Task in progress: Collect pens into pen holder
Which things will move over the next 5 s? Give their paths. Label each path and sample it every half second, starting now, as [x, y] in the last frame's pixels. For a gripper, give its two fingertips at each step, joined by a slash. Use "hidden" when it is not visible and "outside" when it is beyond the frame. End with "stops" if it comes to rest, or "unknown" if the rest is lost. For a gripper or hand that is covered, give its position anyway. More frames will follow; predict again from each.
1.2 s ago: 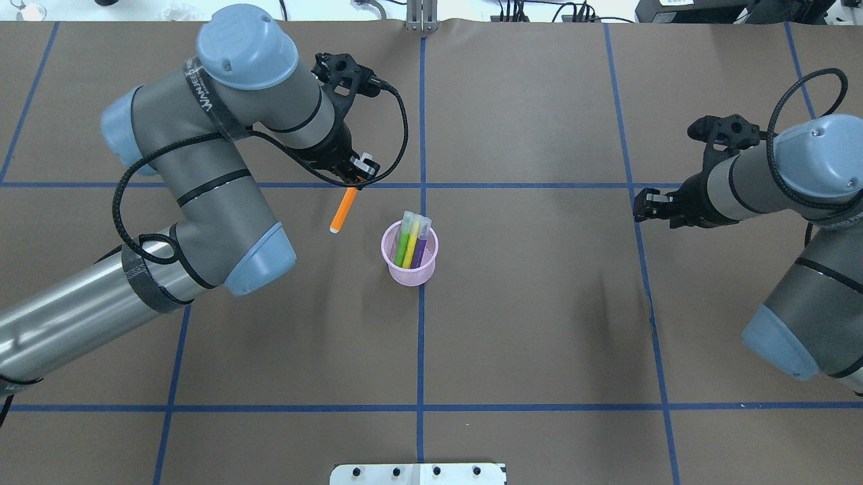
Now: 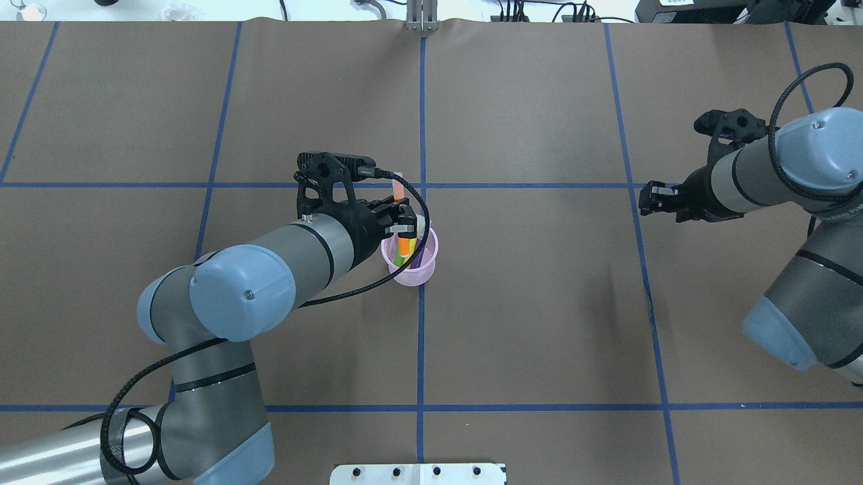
orange highlighter pen: [402, 216] [408, 221] [405, 224] [399, 241] stops
robot's left gripper: [396, 202]/[405, 203] [405, 208]/[414, 209] [401, 208]/[410, 210] [391, 207]/[417, 211] [347, 212]/[398, 218] [228, 215]/[275, 219] [51, 193]/[97, 200] outside outside outside outside
robot's right gripper: [643, 211]/[676, 217] [643, 211]/[676, 217] [643, 211]/[676, 217] [643, 212]/[676, 218] [646, 208]/[678, 215] [707, 186]/[740, 191] [831, 161]/outside outside outside outside outside

